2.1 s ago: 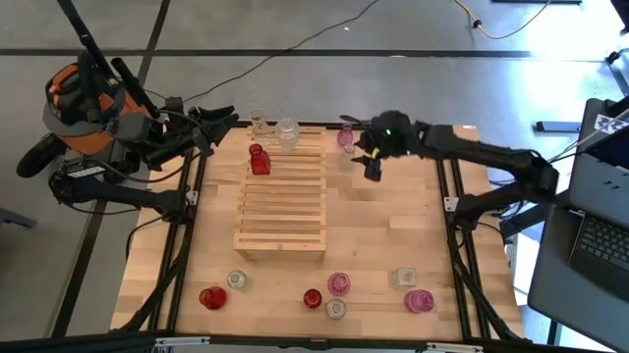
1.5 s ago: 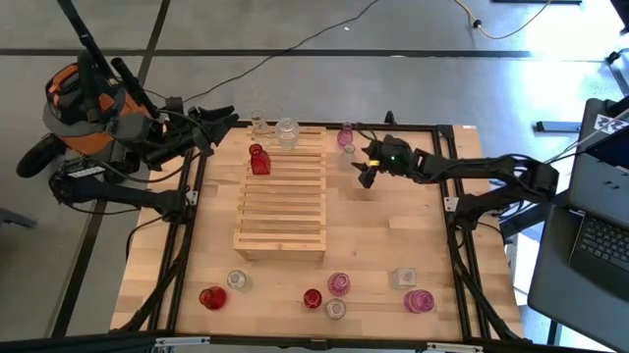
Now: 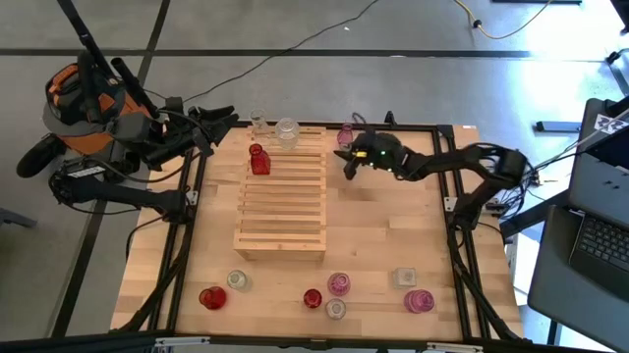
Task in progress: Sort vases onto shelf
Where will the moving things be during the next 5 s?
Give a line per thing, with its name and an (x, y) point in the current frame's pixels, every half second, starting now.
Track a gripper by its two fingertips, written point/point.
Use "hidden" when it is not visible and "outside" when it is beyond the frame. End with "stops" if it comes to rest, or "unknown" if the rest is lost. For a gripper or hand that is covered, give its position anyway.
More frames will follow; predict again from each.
small clear glass vase: (346, 157) (350, 126) (318, 125) (316, 132) stops
robot's right gripper: (336, 148)/(338, 145) (343, 120)/(345, 116) (311, 118)/(313, 114) (306, 129)/(307, 125) (305, 134)/(307, 127) (305, 131)/(308, 124) (303, 130)/(306, 123) (299, 130)/(302, 121) (292, 124)/(297, 108) (335, 127)/(338, 112) (347, 133)/(355, 123)

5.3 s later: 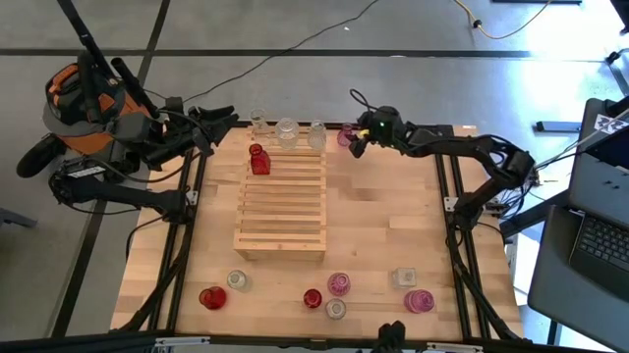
small round pink vase: (345, 135) (345, 135) (344, 135) (339, 136) (326, 157) (313, 179) (269, 185) (252, 192) (255, 188) stops
robot's right gripper: (345, 134)/(355, 122) (337, 132)/(349, 121) (337, 131)/(342, 126) (337, 119)/(340, 116) (358, 102)/(360, 98) (331, 168)/(330, 161) (265, 183)/(265, 177) (243, 190)/(243, 185) (246, 184)/(247, 179) (246, 191)/(248, 183) (242, 193)/(244, 176)

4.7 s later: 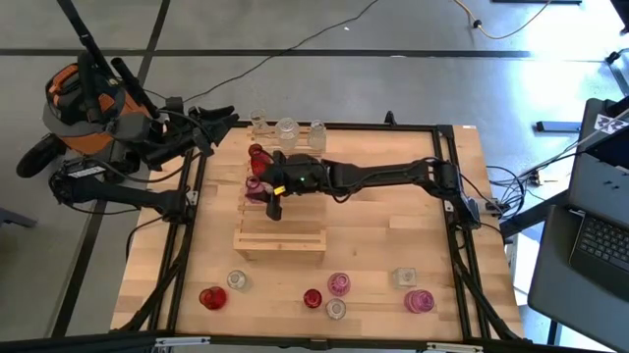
ribbed pink teardrop vase: (338, 284) (338, 284) (338, 284) (338, 284) (338, 284) (337, 284) (339, 284) (343, 284) (328, 249) (309, 206) (294, 191)
robot's right gripper: (246, 194)/(248, 182) (236, 185)/(239, 167) (285, 210)/(279, 191) (360, 264)/(352, 245) (359, 281)/(357, 262) (347, 283)/(344, 265) (331, 291)/(326, 275) (328, 286)/(327, 282) (342, 257)/(341, 253) (319, 186)/(319, 181) (278, 190)/(277, 185)

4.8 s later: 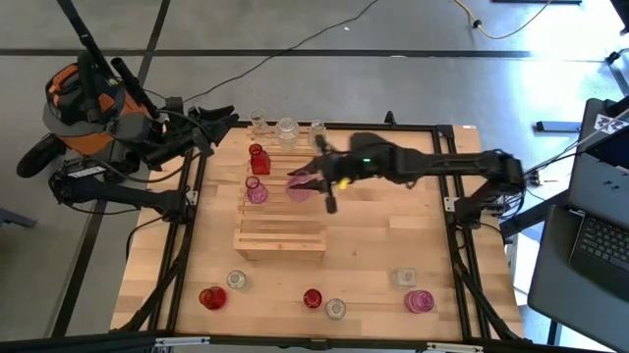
ribbed pink teardrop vase: (300, 187) (285, 196) (281, 191) stops
robot's right gripper: (290, 185)/(289, 180) (271, 195)/(271, 191) (267, 188)/(267, 183) (268, 185)/(268, 179) (268, 186)/(267, 170) (273, 175)/(270, 154) (353, 249)/(341, 232) (352, 299)/(342, 283) (355, 307)/(348, 290) (345, 312)/(339, 296) (330, 325)/(323, 308)

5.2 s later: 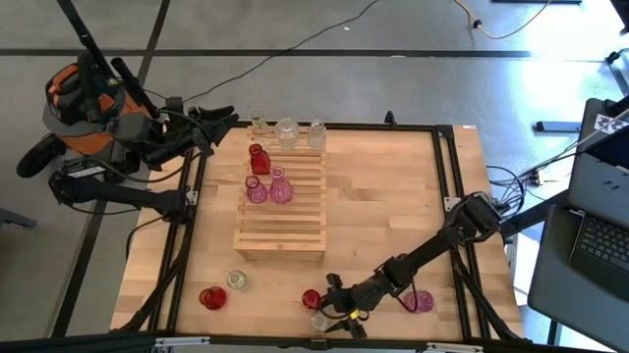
round clear glass vase: (320, 321) (315, 321) (310, 313) (309, 311) (309, 311) (309, 311) (308, 311) (308, 310) (307, 310) (305, 308) (300, 296)
slim red glass vase: (311, 299) (306, 298) (303, 291) (303, 289) (303, 289) (303, 289) (303, 289) (303, 289) (303, 289) (302, 289) (300, 282)
robot's right gripper: (324, 329)/(317, 311) (317, 330)/(311, 312) (314, 320)/(310, 302) (320, 318)/(317, 301) (323, 319)/(318, 299) (308, 312)/(301, 294) (304, 324)/(296, 310) (304, 324)/(296, 312) (302, 321)/(298, 314) (303, 319)/(299, 313) (299, 308)/(294, 301)

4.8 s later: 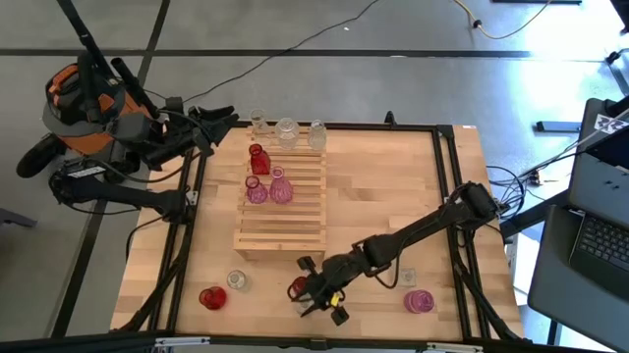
round clear glass vase: (303, 304) (294, 276) (281, 230) (280, 222) stops
robot's right gripper: (300, 313)/(295, 306) (288, 279)/(283, 272) (267, 229)/(263, 221) (266, 224)/(263, 216) (271, 225)/(268, 217) (269, 226)/(264, 209) (290, 207)/(283, 188) (366, 232)/(360, 214) (411, 241)/(410, 225) (410, 282)/(405, 268) (404, 278)/(400, 264)

